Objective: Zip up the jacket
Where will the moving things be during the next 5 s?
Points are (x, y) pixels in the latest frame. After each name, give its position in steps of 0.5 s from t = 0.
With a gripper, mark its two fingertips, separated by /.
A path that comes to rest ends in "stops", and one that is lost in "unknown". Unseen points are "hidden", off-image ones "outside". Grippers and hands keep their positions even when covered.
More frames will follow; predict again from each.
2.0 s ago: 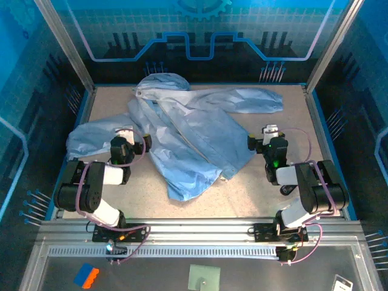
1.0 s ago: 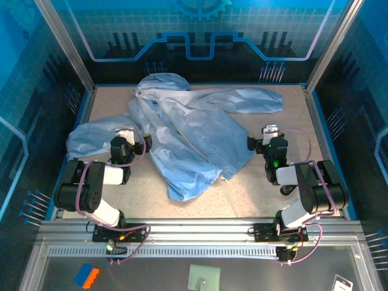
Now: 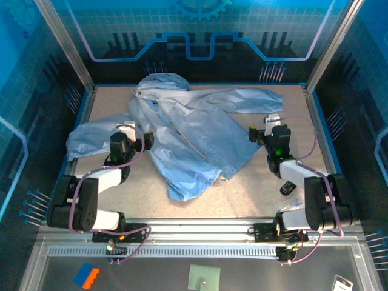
light blue hooded jacket: (180, 131) (180, 131) (177, 132) (174, 132) (172, 133) (173, 132) (174, 132) (181, 130) (193, 127) (190, 129) (189, 130)
robot's left gripper: (129, 131)/(149, 132) (162, 137)/(180, 141) (194, 163)/(208, 166) (165, 160)/(179, 156) (148, 160)/(160, 156) (161, 181)/(175, 177) (176, 178)/(180, 177) (193, 163)/(194, 163) (216, 150)/(216, 150) (202, 156)/(203, 156) (184, 155)/(185, 155)
robot's right gripper: (254, 127)/(276, 125) (224, 125)/(241, 122) (215, 153)/(225, 151) (200, 167)/(206, 165) (192, 162)/(198, 160) (191, 163)/(197, 161) (210, 158)/(215, 157) (223, 162)/(227, 163) (236, 165)/(240, 166) (228, 164)/(233, 166) (220, 153)/(226, 155)

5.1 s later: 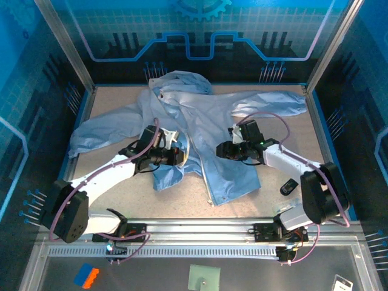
robot's left gripper: (184, 156)/(184, 156) (184, 156)/(185, 156) (182, 155)/(184, 155) (171, 158)/(179, 157) (178, 164)/(182, 161) (180, 163)/(182, 162) (182, 160)/(182, 160) (183, 160)/(183, 160) (175, 158)/(179, 156) (178, 162)/(182, 159) (181, 160)/(182, 159)
robot's right gripper: (216, 153)/(223, 154) (189, 150)/(194, 152) (185, 151)/(185, 151) (183, 140)/(183, 140) (184, 146)/(184, 146) (183, 146)/(183, 146) (184, 148)/(188, 149) (183, 153)/(185, 154) stops

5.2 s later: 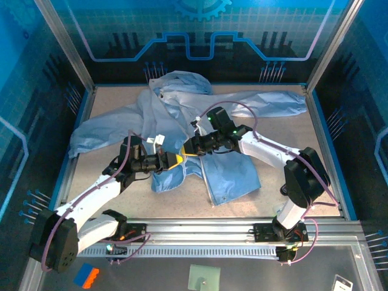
robot's left gripper: (181, 160)/(182, 160) (179, 165)/(179, 165) (181, 169)/(181, 169) (180, 173)/(180, 173) (182, 171)/(182, 171) (192, 157)/(193, 157) (198, 164)/(198, 164) (195, 162)/(195, 162) (203, 159)/(203, 159) (208, 168)/(208, 168) (208, 169)/(209, 169)
robot's right gripper: (182, 153)/(183, 153) (206, 156)/(214, 157) (219, 193)/(230, 189) (218, 201)/(223, 199) (215, 175)/(216, 175) (208, 161)/(208, 161) (205, 167)/(211, 167) (209, 163)/(209, 163) (219, 165)/(219, 165) (216, 169)/(221, 169) (213, 170)/(221, 171)

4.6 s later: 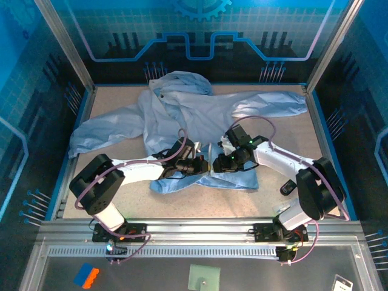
robot's left gripper: (208, 168)/(208, 168) (208, 169)/(209, 169) (208, 170)/(209, 170) (208, 170)/(209, 170) (208, 170)/(208, 170) (205, 170)/(206, 170) (198, 162)/(199, 162) (193, 153)/(193, 153) (195, 159)/(196, 159) (191, 170)/(192, 170) (190, 157)/(191, 157)
robot's right gripper: (215, 170)/(220, 170) (214, 169)/(222, 170) (216, 175)/(225, 175) (218, 172)/(223, 172) (211, 175)/(218, 175) (209, 174)/(214, 174) (219, 165)/(219, 165) (209, 158)/(209, 158) (211, 158)/(211, 158) (211, 155)/(211, 155) (206, 157)/(206, 157)

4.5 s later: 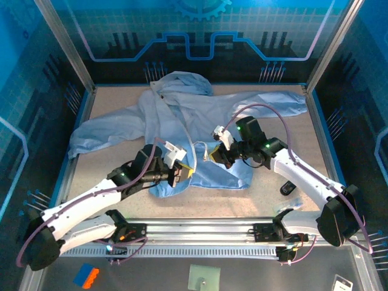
robot's left gripper: (191, 170)/(192, 170) (190, 157)/(191, 157) (191, 155)/(191, 155) stops

